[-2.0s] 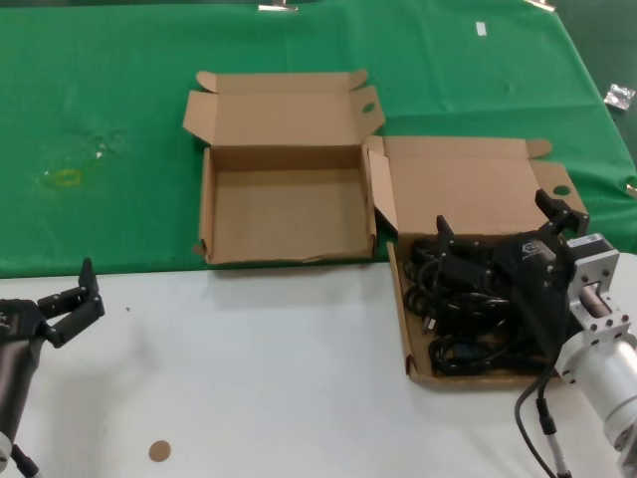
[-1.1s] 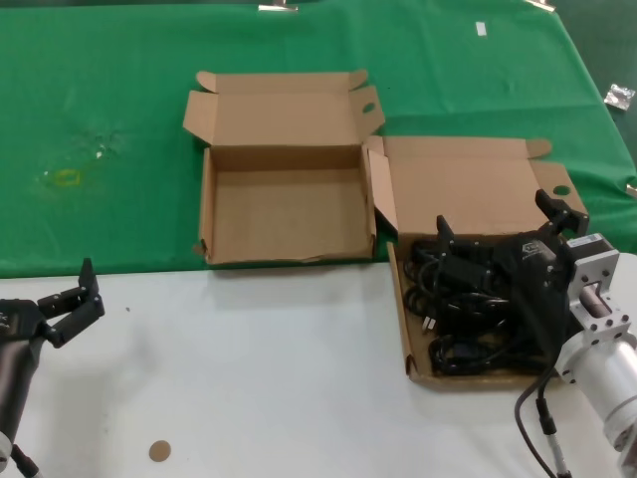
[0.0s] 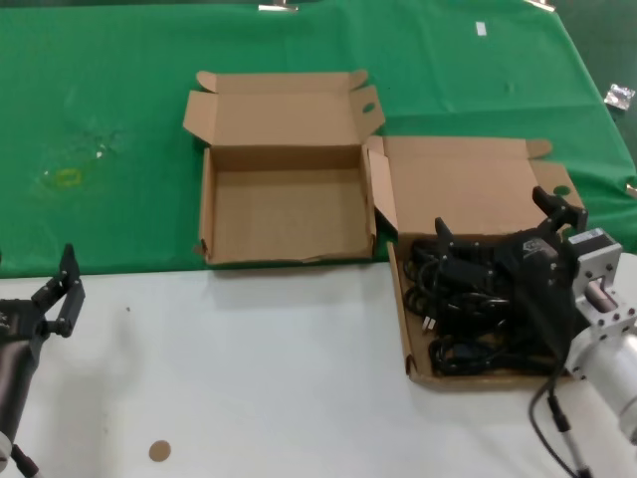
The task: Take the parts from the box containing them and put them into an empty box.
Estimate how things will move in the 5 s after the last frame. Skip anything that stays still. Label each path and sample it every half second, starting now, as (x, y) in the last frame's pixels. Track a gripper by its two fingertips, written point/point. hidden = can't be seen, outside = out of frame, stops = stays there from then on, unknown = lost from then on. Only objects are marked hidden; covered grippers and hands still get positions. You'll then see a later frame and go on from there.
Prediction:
bundled black power cord: (501, 290) (501, 290) (501, 290) (501, 290) (501, 290) (501, 290) (499, 287) (485, 254) (471, 221) (369, 183) (297, 162)
robot's left gripper: (2, 255)/(71, 251) (20, 250)/(55, 248) (31, 248)/(45, 247) stops
robot's right gripper: (444, 224)/(537, 194) (462, 251)/(535, 183) (513, 283)/(543, 181) (523, 333)/(524, 229) (516, 341)/(513, 245) (508, 332)/(505, 256) (498, 314)/(496, 268) (497, 300)/(497, 283) (475, 245)/(475, 234) (366, 196)/(367, 185) (282, 168)/(283, 158)

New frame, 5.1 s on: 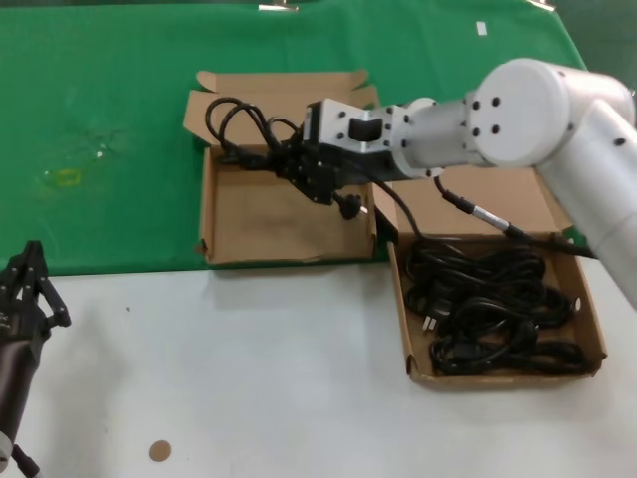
bundled black power cord: (283, 157) (286, 178) (279, 198) stops
robot's left gripper: (34, 247)/(43, 247) (34, 247)/(43, 247) (34, 247)/(43, 247) (34, 247)/(43, 247) (31, 248)/(45, 247) (21, 250)/(55, 248) outside/(76, 252) outside/(86, 257) outside/(90, 259) stops
robot's right gripper: (277, 168)/(277, 158) (285, 178)/(285, 168) (289, 180)/(290, 161) (294, 172)/(299, 127) (291, 187)/(303, 107) (272, 200)/(306, 110) (281, 200)/(338, 117) (321, 198)/(396, 133) (386, 207)/(474, 165) (445, 223)/(540, 199) (446, 223)/(540, 199)

